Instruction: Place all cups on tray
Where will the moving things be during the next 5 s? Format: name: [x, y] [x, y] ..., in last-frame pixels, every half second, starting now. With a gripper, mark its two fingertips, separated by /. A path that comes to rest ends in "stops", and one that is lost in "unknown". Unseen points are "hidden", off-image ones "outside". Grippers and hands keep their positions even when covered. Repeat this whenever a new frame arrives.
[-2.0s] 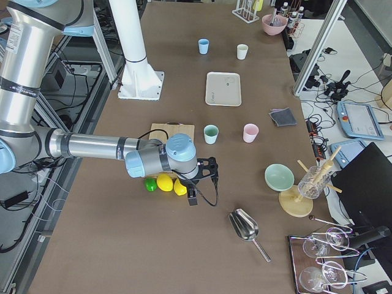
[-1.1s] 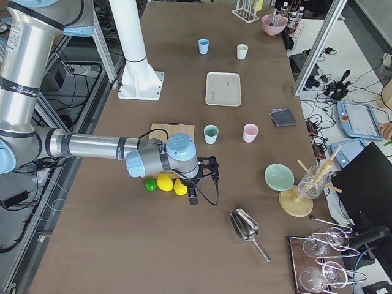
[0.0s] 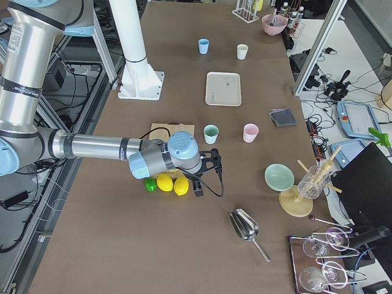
green cup: [211, 134] [211, 134] [211, 134] [211, 134] [212, 123] [213, 110] [214, 97] [213, 91] [212, 87] [213, 89] [214, 91]
robot's left gripper: outside/[213, 3] outside/[213, 4] outside/[214, 4] outside/[214, 3] outside/[215, 4] [219, 10]/[219, 15] [214, 28]/[214, 32] [207, 38]/[206, 43] [205, 43]/[204, 45] [210, 50]/[210, 50] [218, 60]/[218, 60]
robot's right gripper: [197, 171]/[201, 191] [211, 147]/[214, 166] [212, 132]/[216, 147] [210, 130]/[213, 143] [210, 136]/[212, 143] [213, 124]/[213, 125] [215, 100]/[215, 101] [211, 91]/[211, 91] [212, 90]/[212, 90] [212, 91]/[212, 92] [214, 89]/[214, 95]

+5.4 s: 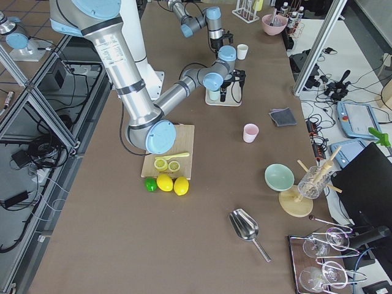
pink cup: [250, 133] [250, 133] [250, 133] [248, 124] [245, 113] [243, 101] [231, 91] [222, 83] [225, 84] [228, 86] [229, 88]
robot's left gripper: [219, 67]/[219, 67] [219, 63]/[219, 67] [227, 41]/[227, 45] [227, 27]/[227, 32] [228, 29]/[228, 34] [236, 36]/[236, 41] [240, 41]/[241, 46] [239, 46]/[239, 49] [241, 49]/[241, 49] [243, 54]/[243, 54] [239, 62]/[239, 62]
robot's right gripper: [222, 88]/[222, 100] [240, 107]/[241, 121] [249, 124]/[250, 137] [249, 131]/[250, 144] [246, 131]/[247, 134] [242, 105]/[242, 105] [228, 88]/[228, 88] [219, 85]/[219, 86] [220, 85]/[220, 86] [227, 89]/[227, 89] [230, 89]/[229, 94]

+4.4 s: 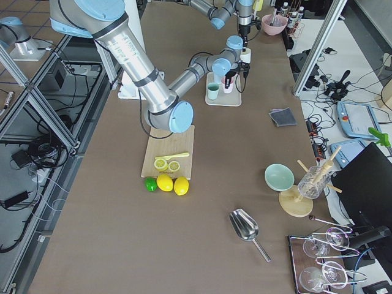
white cup: [245, 56] hidden hidden hidden hidden [235, 75] stops
robot's left gripper: [243, 52]/[243, 52] [240, 61]/[240, 61] [235, 66]/[235, 66] [235, 57]/[236, 63] [237, 43]/[237, 50] [235, 19]/[232, 25] outside/[223, 3] outside/[216, 2] stops
robot's right gripper: [226, 88]/[226, 88] [229, 91]/[229, 93] [233, 83]/[231, 94] [236, 82]/[234, 95] [242, 84]/[240, 97] [248, 106]/[249, 121] [240, 143]/[244, 160] [231, 155]/[236, 173] [229, 154]/[234, 172] [228, 154]/[234, 172] [226, 158]/[231, 176]

